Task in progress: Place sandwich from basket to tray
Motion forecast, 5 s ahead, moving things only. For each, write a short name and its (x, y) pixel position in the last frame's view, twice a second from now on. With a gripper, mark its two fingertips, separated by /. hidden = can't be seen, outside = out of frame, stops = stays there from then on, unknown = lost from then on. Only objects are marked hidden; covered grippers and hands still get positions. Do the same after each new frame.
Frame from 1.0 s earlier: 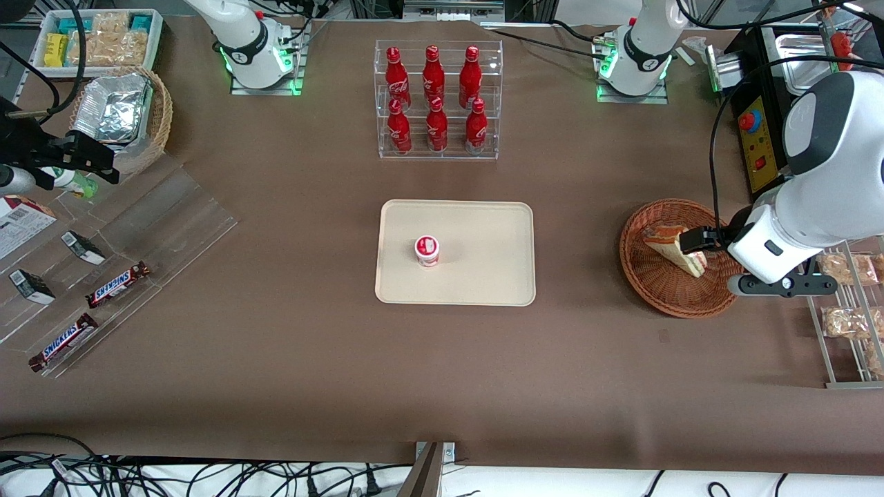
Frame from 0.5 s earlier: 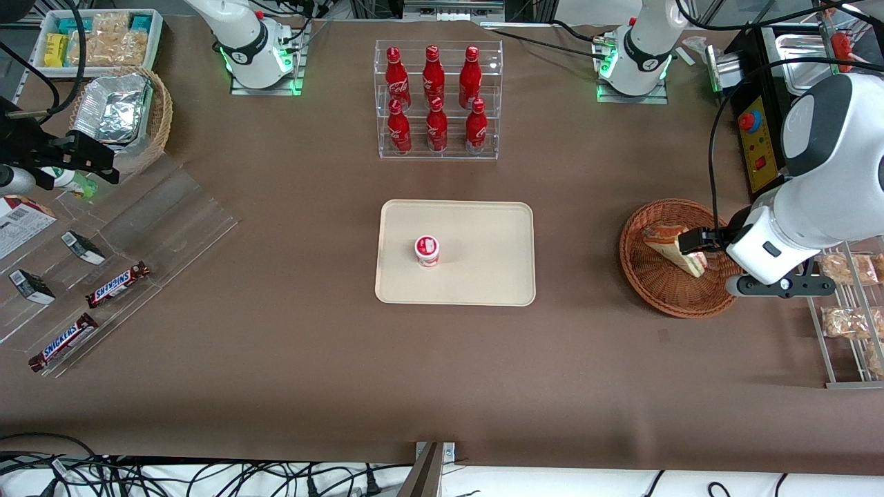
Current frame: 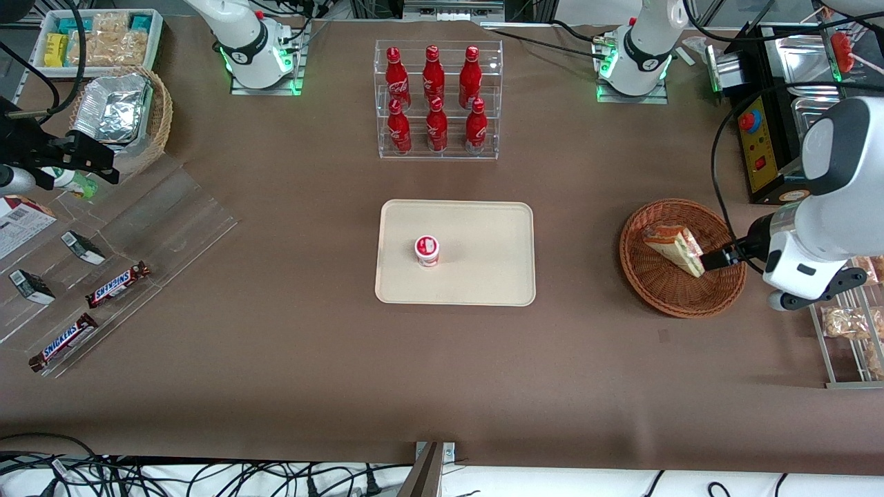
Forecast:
wrapped triangular sandwich: (675, 250) (675, 250) (675, 250) (675, 250) (675, 250) (675, 250) (675, 249) (664, 239) (631, 231) (583, 239) (535, 248)
gripper: (705, 259)/(750, 242) (686, 278)/(714, 248) (690, 264)/(712, 233) (683, 261)/(699, 228) (674, 256)/(688, 224) (672, 251)/(683, 227) (672, 246)/(677, 235) (661, 228)/(670, 218) (605, 210)/(619, 202) (525, 212)/(539, 208) (503, 230)/(516, 228)

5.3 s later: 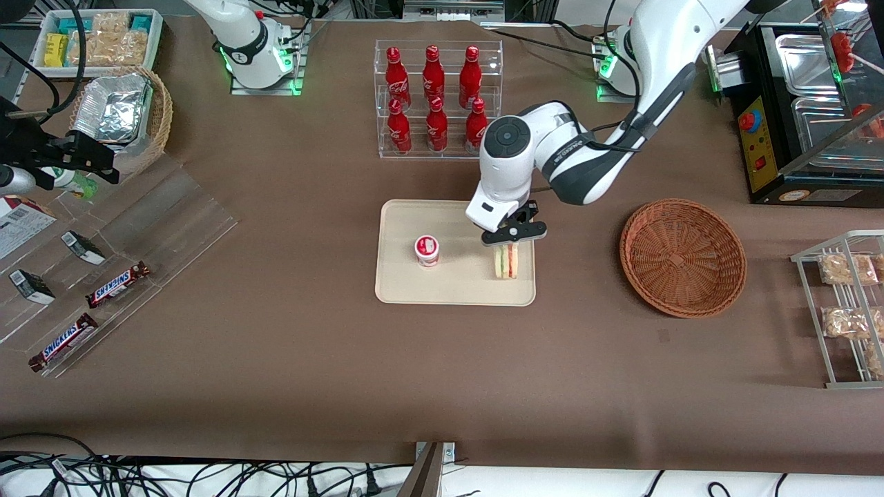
gripper: (497, 232)/(510, 229) (489, 233)/(502, 230) (492, 236)/(505, 234) (491, 236)/(505, 233) (486, 236)/(511, 231) (476, 250)/(514, 238) (498, 254)/(538, 236) (585, 244)/(636, 234) (701, 232)/(755, 235) (732, 240)/(786, 246) (718, 247)/(769, 253)

